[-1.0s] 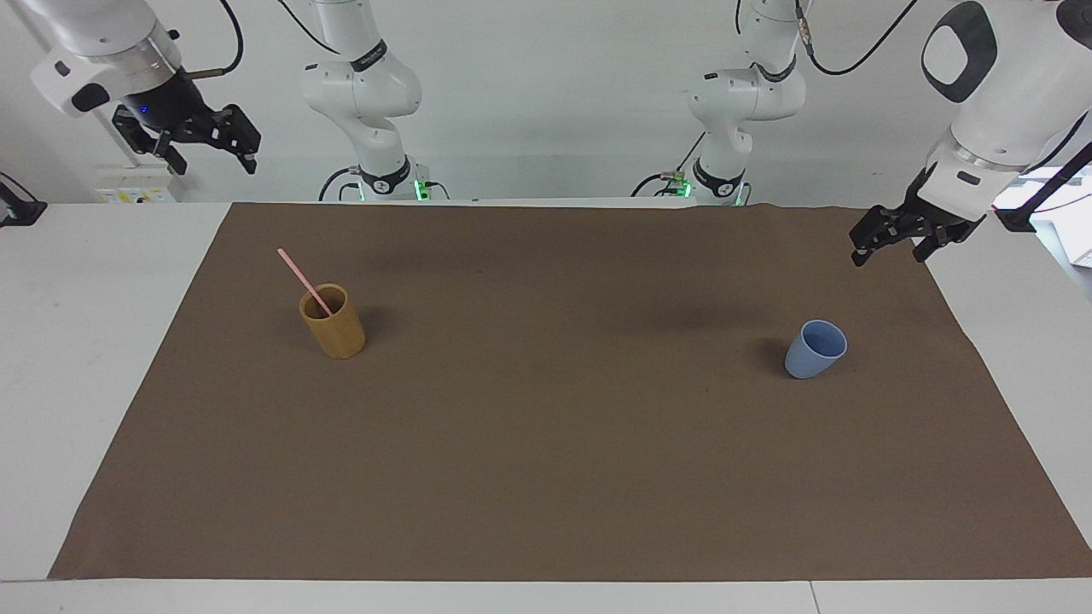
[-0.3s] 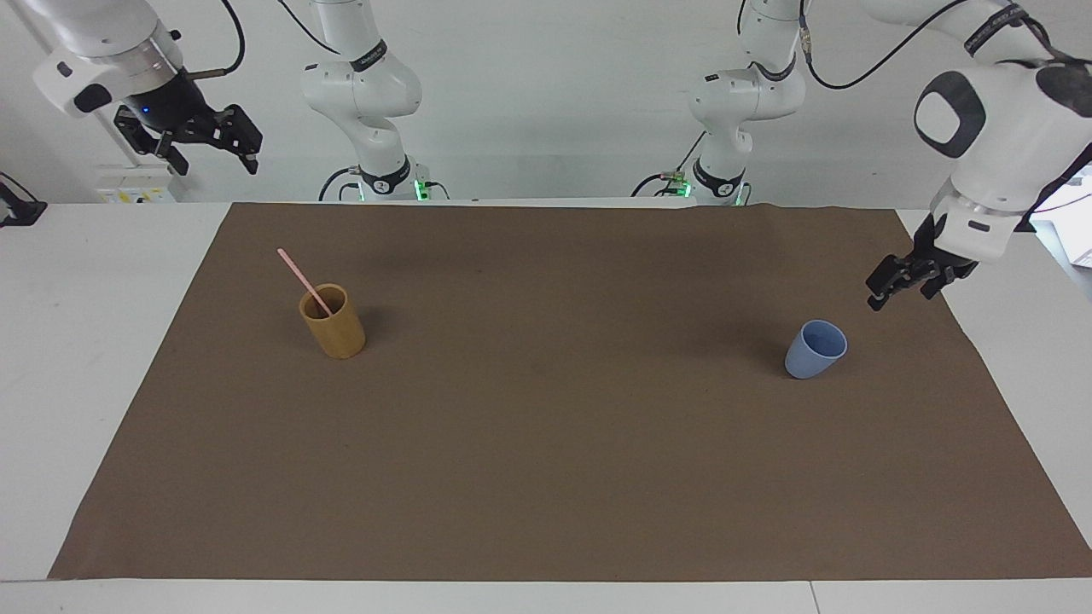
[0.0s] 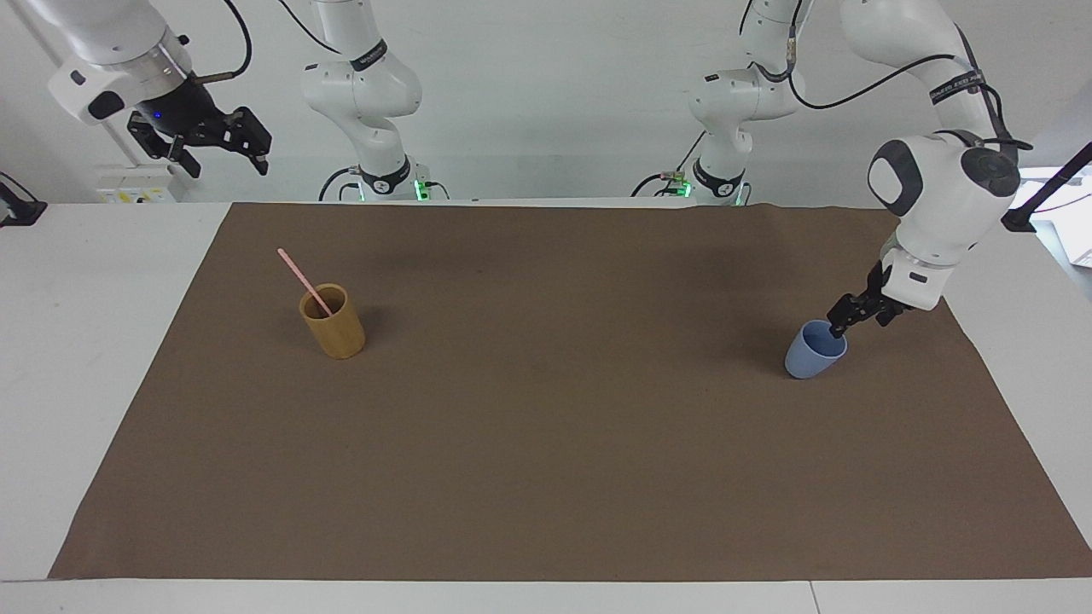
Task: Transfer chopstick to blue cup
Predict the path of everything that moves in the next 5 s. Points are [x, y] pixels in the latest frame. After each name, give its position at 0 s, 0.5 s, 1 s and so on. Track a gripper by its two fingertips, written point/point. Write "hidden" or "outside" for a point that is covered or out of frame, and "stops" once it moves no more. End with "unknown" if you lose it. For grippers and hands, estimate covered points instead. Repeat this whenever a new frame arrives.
pink chopstick: [316, 295] [316, 295] [316, 295] [316, 295] [319, 298] [314, 292] [297, 217] [499, 214] [583, 243] [591, 269] [592, 283]
blue cup: [816, 348] [815, 348] [779, 358] [622, 337] [604, 334] stops
robot's left gripper: [840, 333]/[883, 322] [832, 347]/[851, 340] [796, 353]/[798, 352] [624, 330]/[628, 329] [615, 324]/[651, 313] [814, 289]/[863, 273] [890, 272]/[942, 260] stops
robot's right gripper: [198, 172]/[261, 170] [223, 220]/[283, 200] [274, 284]/[312, 260] [291, 288]/[317, 271] [301, 284]/[313, 276] [295, 272]/[299, 269] [275, 182]/[279, 179] [479, 181]/[483, 179] [570, 214]/[574, 212] [572, 244]/[576, 242] [577, 260]/[581, 258]

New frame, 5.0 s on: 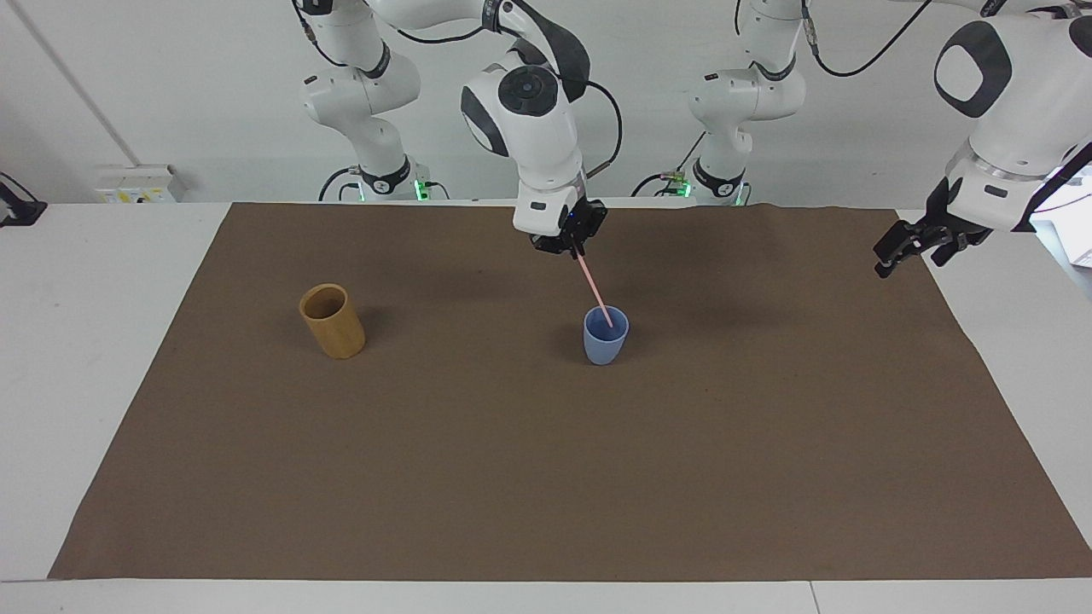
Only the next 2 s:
pink chopstick: [592, 281] [592, 297] [595, 305] stops
robot's right gripper: [576, 258]/[580, 256] [573, 270]/[585, 264] [532, 275]/[582, 252] [331, 251]/[395, 243] [219, 188]/[289, 186]

